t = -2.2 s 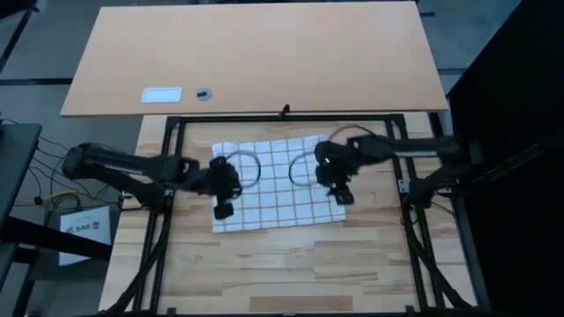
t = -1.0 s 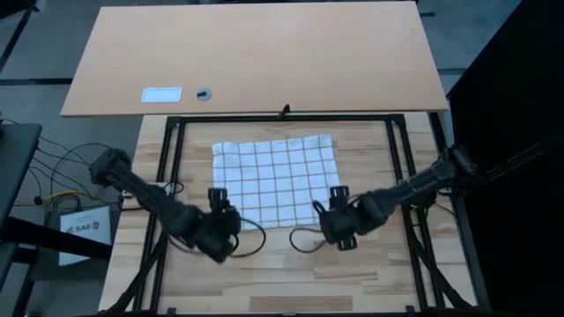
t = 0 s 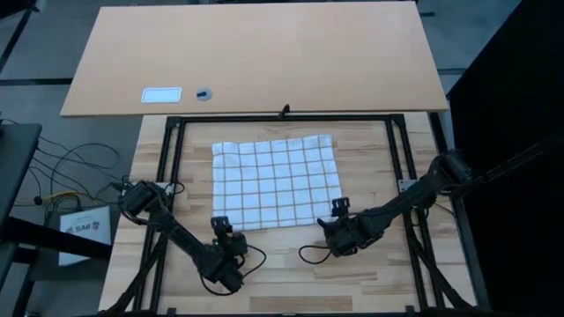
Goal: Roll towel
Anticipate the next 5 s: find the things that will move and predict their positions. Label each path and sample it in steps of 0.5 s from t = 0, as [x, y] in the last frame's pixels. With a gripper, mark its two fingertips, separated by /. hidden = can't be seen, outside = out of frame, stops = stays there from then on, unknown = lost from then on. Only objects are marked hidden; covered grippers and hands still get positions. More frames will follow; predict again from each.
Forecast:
white checkered towel: [276, 183] [276, 183] [276, 183] [276, 185] [273, 193] [278, 202] [282, 206] [283, 203] stops
robot's left gripper: [232, 227]/[234, 238] [231, 221]/[234, 231] [232, 221]/[234, 229] [232, 225]/[232, 225] [231, 241]/[231, 241] [229, 249]/[229, 249] [228, 242]/[228, 242] [232, 228]/[232, 228] [233, 221]/[233, 221] [236, 215]/[236, 216] [239, 202]/[240, 209]
robot's right gripper: [334, 230]/[332, 216] [329, 221]/[328, 207] [328, 219]/[327, 209] [329, 220]/[329, 220] [333, 232]/[333, 232] [340, 245]/[340, 245] [337, 235]/[337, 235] [338, 224]/[338, 224] [335, 218]/[335, 218] stops

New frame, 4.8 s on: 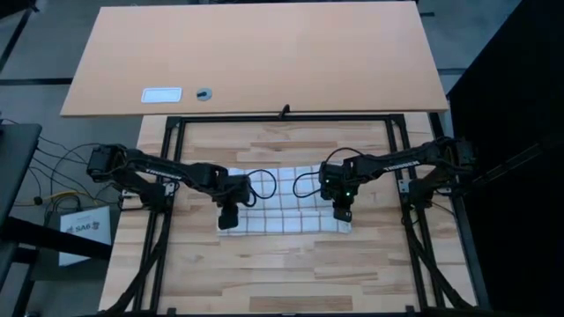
robot's left gripper: [237, 209]/[237, 215] [234, 215]/[235, 222] [236, 219]/[237, 226] [235, 221]/[235, 228] [231, 227]/[231, 235] [236, 226]/[237, 234] [237, 229]/[237, 236] [237, 228]/[238, 235] [238, 232]/[238, 238] [237, 233]/[238, 241] [235, 228]/[237, 239]
robot's right gripper: [334, 215]/[334, 215] [334, 212]/[334, 212] [334, 208]/[334, 206] [339, 207]/[339, 200] [339, 226]/[338, 217] [338, 226]/[338, 217] [335, 231]/[334, 222] stops

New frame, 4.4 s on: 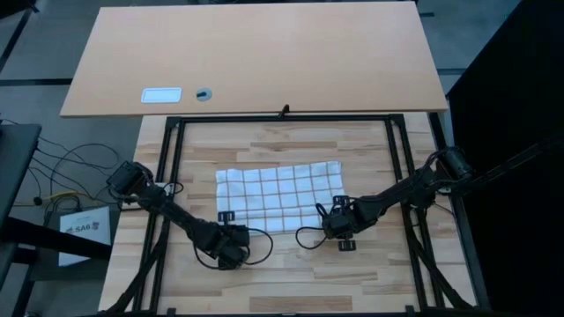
white checkered towel: [281, 200] [282, 200] [282, 201] [285, 204] [286, 209] [287, 212] [287, 209] stops
robot's left gripper: [237, 235]/[238, 241] [236, 228]/[237, 239] [237, 229]/[237, 233] [235, 235]/[235, 236] [233, 244]/[233, 244] [238, 233]/[238, 233] [237, 219]/[237, 219] [238, 214]/[238, 214] stops
robot's right gripper: [336, 230]/[336, 221] [337, 230]/[336, 222] [336, 229]/[336, 221] [340, 234]/[340, 234] [344, 243]/[344, 243] [340, 235]/[340, 235] [342, 226]/[342, 226] [337, 218]/[337, 218] [336, 213]/[336, 212] [333, 203]/[334, 200] [331, 216]/[331, 212]

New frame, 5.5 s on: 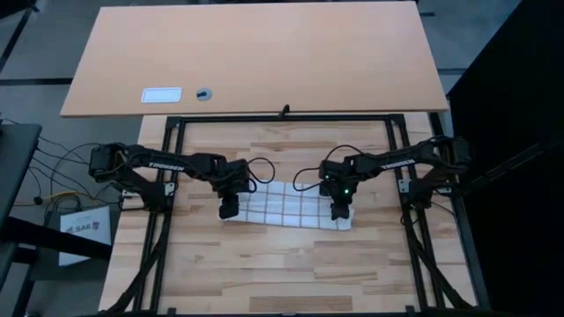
robot's left gripper: [238, 205]/[238, 205] [238, 199]/[239, 201] [236, 184]/[237, 191] [232, 198]/[232, 205] [232, 192]/[233, 199] [237, 193]/[236, 200] [232, 214]/[233, 221] [240, 213]/[241, 221] [234, 201]/[235, 208] [236, 199]/[237, 207] [232, 221]/[232, 229]
robot's right gripper: [332, 219]/[332, 216] [332, 220]/[333, 216] [333, 220]/[333, 216] [332, 223]/[332, 219] [331, 222]/[331, 218] [328, 220]/[328, 215] [334, 221]/[335, 215] [331, 222]/[331, 216] [331, 224]/[331, 218] [331, 226]/[331, 221] [338, 235]/[338, 228]

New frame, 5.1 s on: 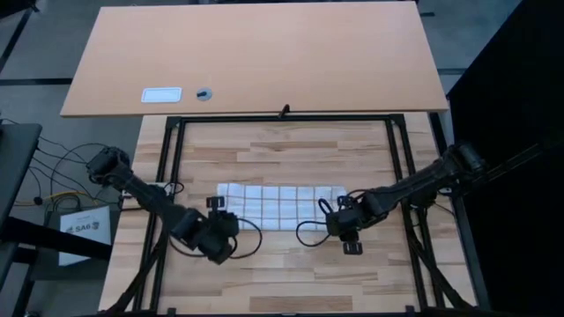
white checkered towel: [282, 208] [282, 208] [282, 208] [282, 208] [282, 208] [282, 211] [283, 218] [283, 225] [283, 218] [285, 210] [285, 207]
robot's left gripper: [232, 220]/[232, 229] [233, 204]/[233, 218] [233, 219]/[231, 234] [235, 218]/[235, 231] [232, 216]/[234, 228] [236, 218]/[236, 221] [232, 231]/[232, 231] [232, 230]/[232, 230] [233, 220]/[233, 220] [237, 209]/[237, 209] [237, 209]/[237, 209]
robot's right gripper: [339, 235]/[338, 228] [332, 223]/[332, 208] [333, 234]/[331, 217] [332, 231]/[331, 215] [331, 229]/[332, 213] [330, 226]/[330, 217] [333, 240]/[333, 239] [336, 247]/[336, 247] [336, 234]/[336, 234] [336, 221]/[336, 221] [336, 215]/[336, 215]

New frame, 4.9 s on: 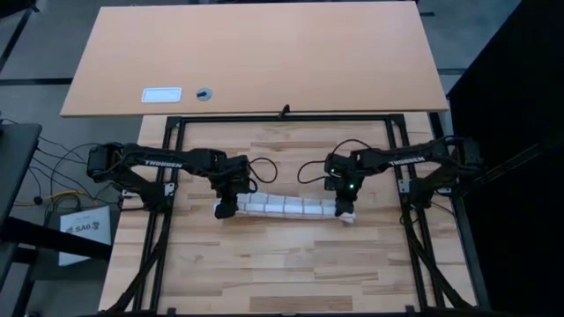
robot's right gripper: [336, 215]/[336, 215] [336, 215]/[336, 215] [338, 223]/[338, 223] [339, 226]/[339, 226] [336, 219]/[337, 218] [335, 204]/[338, 203] [329, 194]/[330, 191] [328, 212]/[329, 207] [333, 208]/[335, 203] [335, 212]/[336, 206] [336, 217]/[337, 212]

